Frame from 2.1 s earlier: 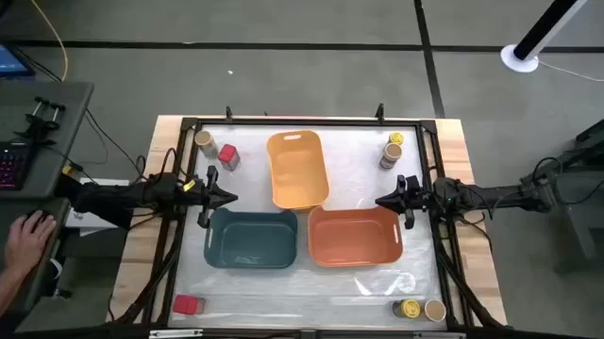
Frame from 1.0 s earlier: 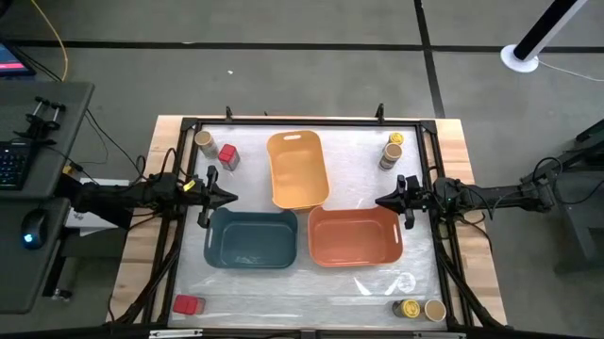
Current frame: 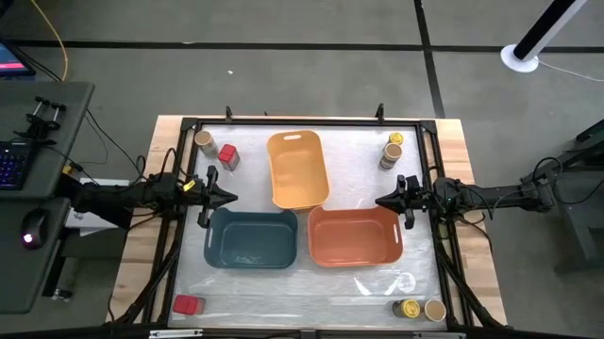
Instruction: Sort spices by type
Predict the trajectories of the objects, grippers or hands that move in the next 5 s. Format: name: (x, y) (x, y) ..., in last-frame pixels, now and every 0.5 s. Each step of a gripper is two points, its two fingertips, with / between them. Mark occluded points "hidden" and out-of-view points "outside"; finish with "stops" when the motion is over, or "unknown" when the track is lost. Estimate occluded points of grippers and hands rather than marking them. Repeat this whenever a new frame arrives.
spice jar with tan lid: (391, 156) (391, 156) (391, 156) (391, 156) (391, 156) (391, 156) (392, 157) (393, 157) (382, 160) (377, 201) hidden
robot's right gripper: (375, 202)/(375, 202) (375, 202)/(375, 202) (374, 198)/(374, 198) (396, 142)/(396, 142) (388, 149)/(394, 149) (388, 146)/(408, 146) (385, 151)/(404, 149) (384, 155)/(402, 152) (382, 160)/(397, 155) (371, 210)/(379, 200) (369, 231)/(375, 215)

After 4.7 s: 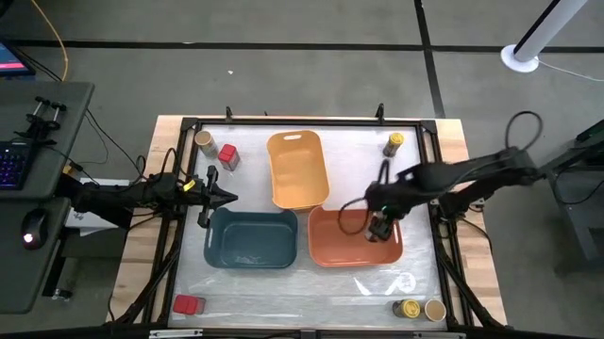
robot's right gripper: (374, 228)/(382, 214) (369, 233)/(374, 216) (371, 234)/(377, 216) (375, 234)/(379, 215) (375, 232)/(379, 214) (377, 232)/(382, 209) (377, 231)/(382, 207) (404, 271)/(419, 249) (441, 313)/(445, 284) (448, 324)/(443, 293) (437, 327)/(436, 296)

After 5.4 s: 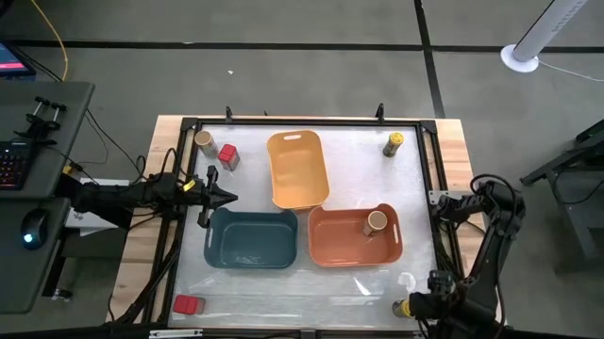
spice jar with tan lid: hidden hidden hidden hidden (399, 283) hidden hidden hidden hidden (378, 240) (378, 240)
robot's right gripper: (432, 325)/(432, 295) (433, 325)/(434, 295) (433, 323)/(434, 297) (441, 321)/(442, 299) (408, 292)/(413, 270) (380, 251)/(386, 232) (390, 245)/(397, 228) (387, 247)/(395, 226) (360, 215)/(372, 194) (344, 165)/(361, 153) (338, 177)/(354, 164)

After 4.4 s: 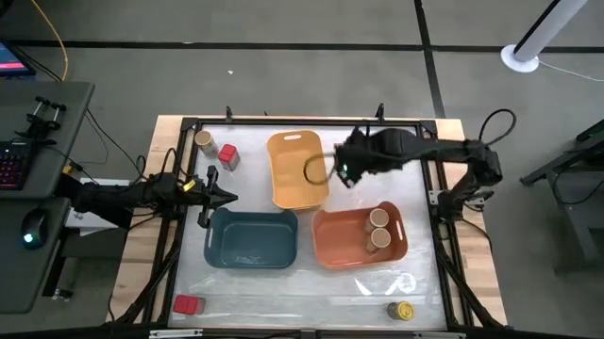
robot's left gripper: (238, 198)/(238, 198) (238, 198)/(238, 198) (238, 198)/(238, 198) (225, 173)/(225, 173) (242, 153)/(244, 156) (230, 145)/(244, 148) (226, 149)/(240, 154) (221, 146)/(235, 151) (221, 147)/(235, 152) (220, 150)/(235, 155) (226, 153)/(237, 156)
robot's right gripper: (352, 167)/(369, 154) (337, 173)/(353, 160) (350, 196)/(366, 181) (362, 200)/(378, 185) (365, 184)/(380, 172) (352, 172)/(361, 159) (349, 164)/(359, 153) stops

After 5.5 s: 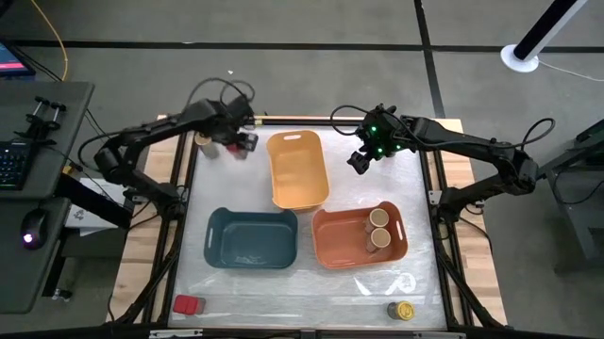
square spice jar with red lid: (235, 147) (276, 124) (281, 156) (280, 161) (278, 159) (281, 159) (293, 157) stops
robot's left gripper: (230, 140)/(241, 144) (266, 120)/(276, 123) (279, 153)/(289, 157) (272, 155)/(284, 159) (272, 151)/(284, 156) (272, 150)/(285, 156) (269, 147)/(285, 153) (266, 128)/(282, 136) (299, 137)/(300, 137) (301, 147)/(301, 147) (303, 147)/(303, 147)
robot's right gripper: (348, 162)/(359, 151) (347, 162)/(359, 151) (348, 161)/(359, 151) (348, 162)/(359, 151) (348, 162)/(359, 151) (348, 162)/(359, 151) (348, 162)/(359, 151) (341, 156)/(352, 144) (341, 155)/(350, 144) (347, 143)/(357, 134) (347, 143)/(357, 135)

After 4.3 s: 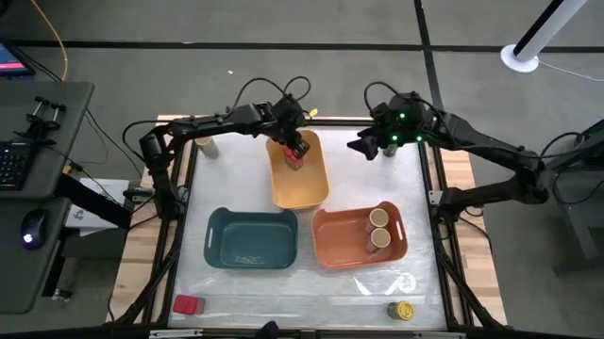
square spice jar with red lid: (293, 157) (292, 158) (291, 159) (289, 159) (282, 159) stops
robot's left gripper: (301, 142)/(301, 142) (301, 145)/(301, 145) (305, 153)/(305, 153) (298, 157)/(298, 157) (289, 160)/(289, 160) (291, 152)/(291, 152) (260, 125)/(260, 125) (227, 128)/(228, 128) (202, 129)/(218, 135) (192, 140)/(211, 139) (195, 134)/(214, 130)
robot's right gripper: (347, 145)/(357, 135) (347, 143)/(357, 135) (347, 143)/(357, 135) (347, 143)/(357, 135) (347, 143)/(357, 134) (347, 142)/(357, 134) (348, 141)/(358, 132) (346, 139)/(357, 129) (338, 148)/(347, 136) stops

